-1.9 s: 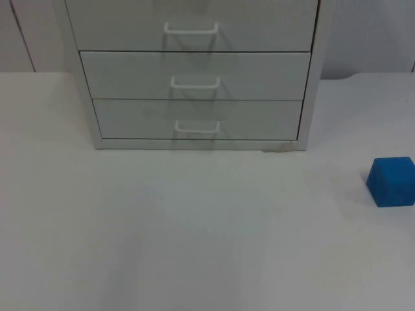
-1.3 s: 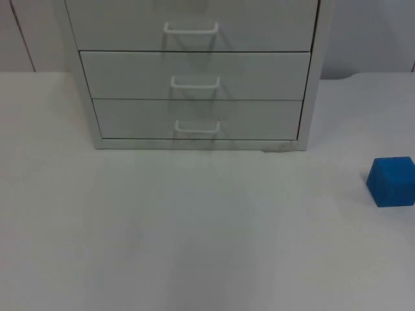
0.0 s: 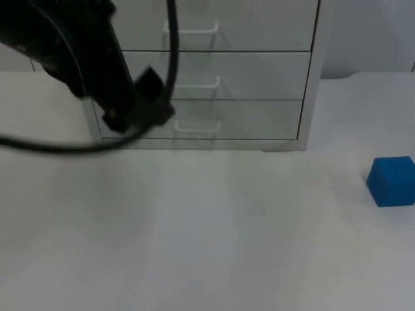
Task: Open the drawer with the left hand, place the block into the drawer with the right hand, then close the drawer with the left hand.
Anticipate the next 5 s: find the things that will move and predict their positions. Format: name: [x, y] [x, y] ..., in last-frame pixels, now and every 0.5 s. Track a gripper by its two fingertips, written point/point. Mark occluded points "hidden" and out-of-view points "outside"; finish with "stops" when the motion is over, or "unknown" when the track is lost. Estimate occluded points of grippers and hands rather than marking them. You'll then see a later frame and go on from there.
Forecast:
robot's left gripper: [121, 66]/[161, 121] [179, 112]/[189, 174] [210, 115]/[214, 173] [202, 133]/[205, 188] [204, 145]/[207, 198] [203, 144]/[205, 196] [194, 142]/[197, 193] [193, 108]/[201, 159] [185, 60]/[206, 117] [189, 47]/[204, 110] [203, 103]/[211, 158]

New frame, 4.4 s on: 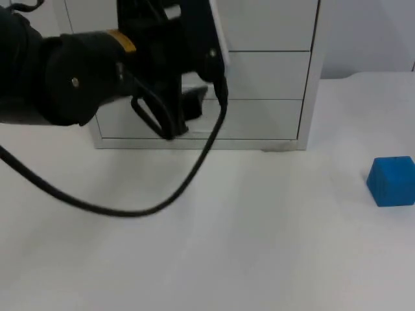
white drawer with handle: [198, 119] [198, 119] [198, 119] [198, 119] [198, 119] [198, 119] [198, 121] [197, 126] [197, 133] [196, 141] [196, 150]
robot's left gripper: [186, 29]/[203, 93] [199, 90]/[208, 147] [198, 112]/[205, 165] [206, 122]/[212, 173] [193, 135]/[198, 165] [192, 128]/[195, 144] [196, 133]/[197, 139] [192, 143]/[193, 147] [194, 161]/[194, 165] [187, 176]/[187, 180] [186, 197]/[186, 200]

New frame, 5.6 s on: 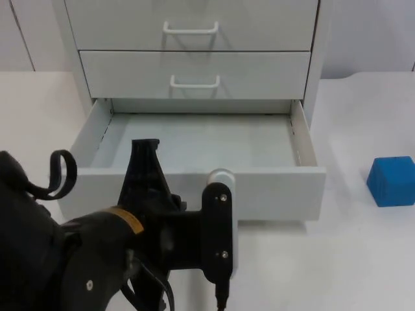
robot's left gripper: [181, 219]/[181, 224] [180, 217]/[180, 221] [179, 226]/[180, 244] [164, 193]/[175, 263] [142, 108]/[186, 181] outside outside outside outside outside outside

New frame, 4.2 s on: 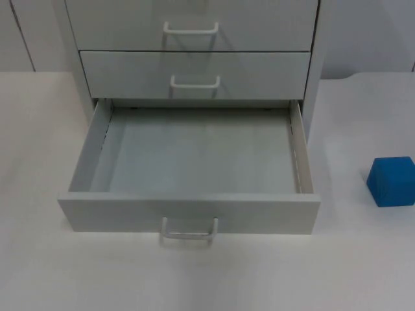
blue cube block: [392, 181] [392, 181] [392, 181] [392, 181] [392, 181] [389, 164] [384, 142] [361, 82] [293, 40] [244, 62] [222, 107]
robot's right gripper: outside outside outside [405, 171]/outside [383, 169]/outside [384, 186]/outside [381, 169]/[413, 172] [359, 76]/[395, 78] [281, 22]/[315, 12] [226, 82]/[252, 66] [201, 138]/[225, 121]

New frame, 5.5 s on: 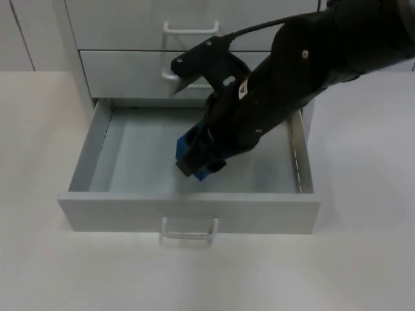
blue cube block: [200, 152] [204, 153] [207, 153] [206, 158] [206, 163] stops
robot's right gripper: [197, 160]/[219, 143] [193, 169]/[215, 151] [202, 163]/[225, 147] [196, 168]/[230, 143] [193, 152]/[234, 123] [190, 92]/[240, 67] [229, 6]/outside outside outside stops

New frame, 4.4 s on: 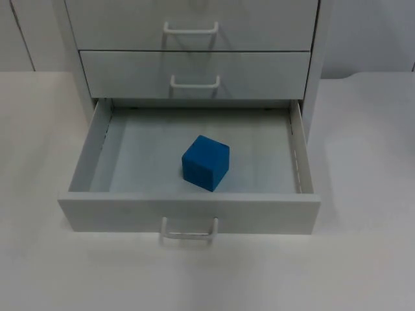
robot's left gripper: outside outside outside [158, 52]/[199, 120] [224, 173]/[219, 260] [182, 185]/[183, 187] [185, 177]/[185, 178] [180, 198]/[180, 199] [189, 260]/[189, 260] [188, 261]/[188, 261] [185, 264]/[185, 264]

